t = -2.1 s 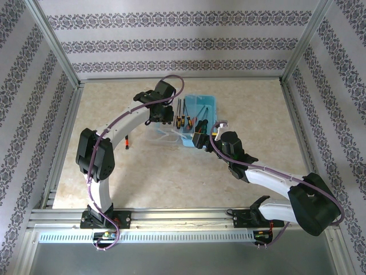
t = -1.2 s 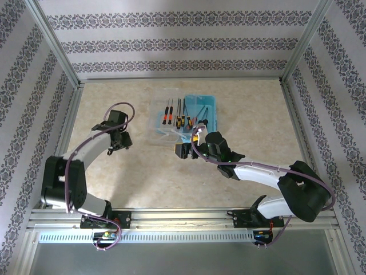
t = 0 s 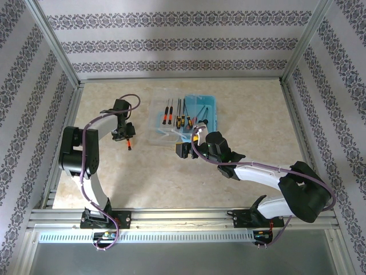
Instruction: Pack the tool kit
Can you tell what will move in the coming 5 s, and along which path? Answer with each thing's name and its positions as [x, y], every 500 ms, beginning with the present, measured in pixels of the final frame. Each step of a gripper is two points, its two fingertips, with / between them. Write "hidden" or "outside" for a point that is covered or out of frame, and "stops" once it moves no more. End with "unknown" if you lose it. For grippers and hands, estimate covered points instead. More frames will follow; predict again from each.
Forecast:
small orange and black screwdriver: [128, 138] [128, 129] [154, 118] [168, 113] [173, 111] stops
robot's left gripper: [126, 137]/[128, 136] [127, 127]/[130, 126] [158, 110]/[160, 110] [169, 107]/[171, 107] [172, 109]/[175, 109] [171, 109]/[176, 109] [158, 106]/[168, 107] [128, 133]/[135, 131] [139, 134]/[144, 133] [144, 133]/[147, 132] [146, 133]/[146, 133]
robot's right gripper: [176, 144]/[190, 139] [180, 140]/[195, 136] [195, 133]/[211, 134] [196, 132]/[211, 133] [196, 133]/[211, 134] [196, 133]/[211, 134] [197, 133]/[213, 133] [216, 129]/[226, 131] [219, 130]/[228, 133] [216, 132]/[225, 136] [215, 133]/[225, 138]

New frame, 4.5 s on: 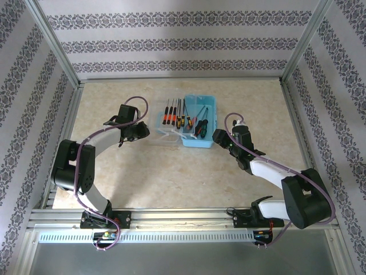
small orange and black screwdriver: [174, 113] [174, 113] [173, 113] [171, 114] [172, 115] [179, 116] [187, 116] [193, 117] [188, 123] stops
blue toolbox with clear lid: [184, 120] [184, 120] [182, 120] [178, 120] [174, 121] [179, 122] [183, 122] [187, 123] [181, 125] stops
robot's left gripper: [144, 133]/[147, 132] [146, 133]/[146, 133] [144, 133]/[144, 133] [139, 132]/[139, 132] [136, 129]/[136, 129] [143, 121]/[143, 121] [157, 118]/[157, 118] [174, 120]/[174, 120] [179, 125]/[179, 125] [179, 128]/[179, 128] [162, 114]/[182, 121]
robot's right gripper: [216, 132]/[225, 136] [215, 133]/[225, 138] [218, 133]/[228, 138] [215, 134]/[225, 140] [209, 137]/[218, 142] [204, 138]/[213, 142] [204, 138]/[213, 142] [204, 137]/[213, 142] [203, 137]/[212, 142] [203, 137]/[212, 141] [199, 137]/[208, 142]

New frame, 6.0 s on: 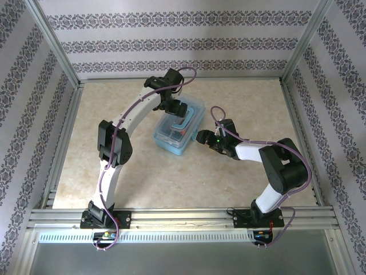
small orange and black screwdriver: [186, 124] [184, 126] [182, 127] [179, 126] [178, 126] [176, 124] stops
blue toolbox with clear lid: [180, 125] [178, 128] [175, 129] [172, 129] stops
robot's left gripper: [162, 109]/[180, 114] [165, 115]/[178, 119] [159, 121]/[172, 124] [155, 120]/[168, 120] stops
robot's right gripper: [198, 137]/[208, 142] [198, 136]/[208, 142] [196, 134]/[206, 139] [190, 137]/[200, 142] [188, 131]/[196, 139] [185, 128]/[191, 136] [185, 124]/[189, 133] [188, 125]/[191, 133] [187, 123]/[190, 130] stops

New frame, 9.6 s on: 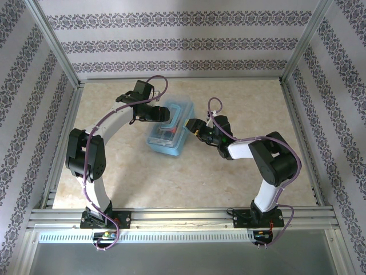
small orange and black screwdriver: [176, 122] [176, 122] [176, 122] [176, 122] [177, 123] hidden hidden hidden hidden [187, 128] [187, 128]
blue toolbox with clear lid: [170, 125] [170, 125] [170, 125] [170, 125] [172, 126] [178, 128] [184, 130] [189, 131] stops
robot's left gripper: [154, 119]/[167, 119] [154, 119]/[167, 119] [154, 119]/[167, 119] [155, 119]/[167, 119] [156, 119]/[169, 119] [160, 119]/[173, 121] [169, 123]/[183, 124] [174, 126]/[192, 125] [169, 117]/[190, 119] [126, 145]/[149, 147] [117, 144]/[140, 149]
robot's right gripper: [186, 123]/[191, 128] [189, 124]/[194, 129] [192, 127]/[192, 127] [189, 127]/[189, 127] [196, 128]/[196, 128] [221, 125]/[224, 126] [227, 133]/[229, 134] [226, 132]/[231, 134] [224, 130]/[237, 135] [217, 133]/[234, 138] [220, 130]/[237, 135]

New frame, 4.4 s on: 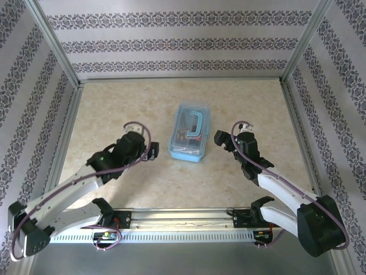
robot's left gripper: [132, 141]/[155, 144] [117, 142]/[140, 146] [112, 139]/[135, 144] [104, 140]/[125, 140] [104, 127]/[124, 127] [107, 127]/[126, 127] [106, 128]/[125, 127] [105, 128]/[125, 127] [105, 128]/[125, 127] [105, 128]/[125, 127] [108, 127]/[128, 127]
robot's right gripper: [219, 132]/[236, 138] [218, 130]/[236, 135] [220, 131]/[238, 136] [221, 131]/[238, 136] [221, 131]/[239, 136] [218, 133]/[237, 135] [231, 130]/[252, 132] [236, 131]/[258, 132] [235, 130]/[256, 129] [241, 120]/[261, 121] [237, 122]/[256, 122]

